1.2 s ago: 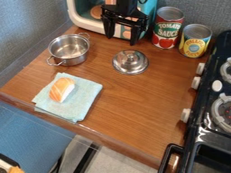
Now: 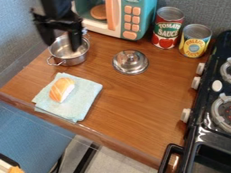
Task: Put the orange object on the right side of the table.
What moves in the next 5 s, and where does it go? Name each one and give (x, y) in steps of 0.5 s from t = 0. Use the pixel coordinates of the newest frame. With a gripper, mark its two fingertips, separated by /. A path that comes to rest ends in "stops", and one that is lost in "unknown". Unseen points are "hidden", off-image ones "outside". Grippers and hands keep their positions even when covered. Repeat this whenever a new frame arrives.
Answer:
orange salmon sushi toy: (62, 90) (62, 90) (62, 90) (62, 90) (62, 90) (62, 90) (63, 87) (88, 85) (128, 87) (129, 98) (129, 104)
black robot gripper: (49, 45)/(75, 51) (43, 62)/(68, 70) (37, 79)/(61, 89) (39, 86)/(63, 97) (43, 87)/(67, 98) (48, 89)/(70, 99) (55, 88)/(73, 96) (80, 87)/(98, 94) (120, 88)/(138, 96) (120, 99)/(139, 108) (119, 105)/(139, 114)

